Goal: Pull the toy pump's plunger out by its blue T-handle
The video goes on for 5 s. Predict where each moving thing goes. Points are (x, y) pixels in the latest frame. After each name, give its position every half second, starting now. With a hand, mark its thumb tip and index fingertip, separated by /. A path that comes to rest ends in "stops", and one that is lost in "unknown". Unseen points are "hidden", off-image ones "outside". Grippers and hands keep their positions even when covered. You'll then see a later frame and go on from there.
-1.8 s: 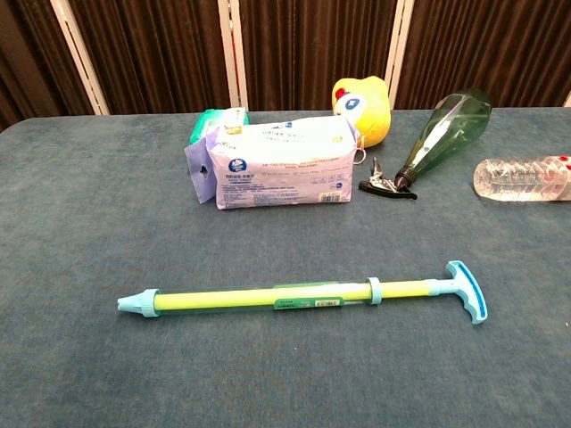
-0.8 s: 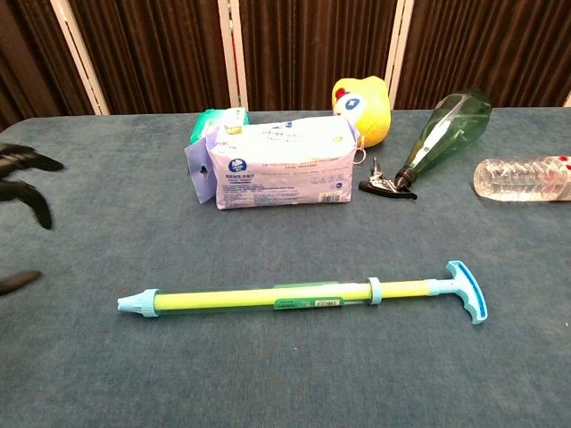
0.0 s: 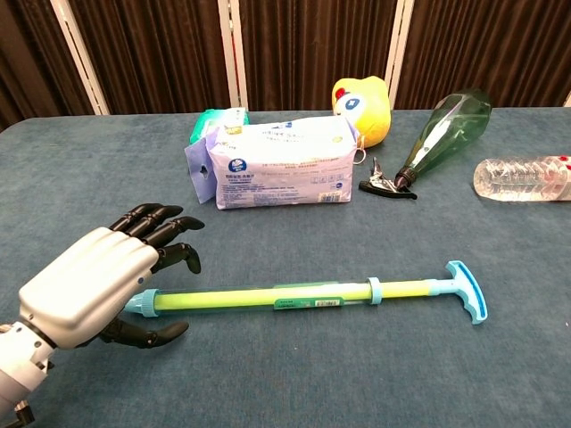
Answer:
blue and green toy water pump: (302, 296) (292, 284) (285, 275) (283, 273) (280, 272) (281, 271) (287, 272) (293, 274) (296, 278) (301, 277) (301, 275)
left robot hand: (187, 325)/(196, 272) (189, 319)/(185, 282) (190, 315)/(177, 288) (186, 309)/(174, 283) (184, 306)/(171, 281) (184, 304)/(172, 278) (189, 305)/(177, 279) (196, 309)/(183, 284) stops
right robot hand: outside outside outside outside (536, 319)/(530, 279) (492, 303)/(487, 271) (438, 286)/(431, 257) (402, 281)/(403, 260) (398, 267)/(390, 235) (402, 273)/(391, 238) (416, 266)/(423, 244)

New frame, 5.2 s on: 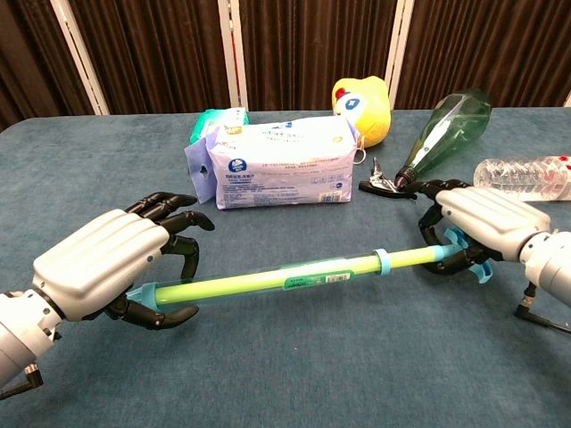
blue and green toy water pump: (302, 275) (294, 264) (285, 257) (289, 249) (281, 242) (269, 240) (256, 239) (259, 243) (267, 244) (297, 229) (331, 250)
left robot hand: (197, 309)/(186, 282) (182, 302)/(170, 274) (157, 306)/(145, 276) (150, 306)/(137, 276) (132, 305)/(119, 274) (100, 314)/(88, 282) (77, 322)/(66, 289) (81, 336)/(70, 302) (86, 335)/(80, 294) (108, 303)/(126, 232) (101, 277)/(124, 184)
right robot hand: (422, 263)/(436, 247) (450, 240)/(463, 224) (465, 220)/(476, 204) (476, 209)/(489, 191) (488, 191)/(502, 173) (500, 171)/(513, 154) (508, 158)/(521, 141) (514, 149)/(526, 132) (522, 148)/(533, 124) (535, 150)/(541, 93) outside

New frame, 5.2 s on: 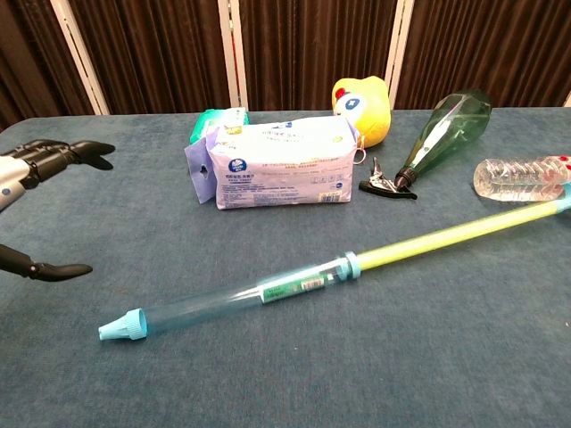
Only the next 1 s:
left robot hand: (91, 268)/(112, 168) (29, 259)/(53, 143) outside

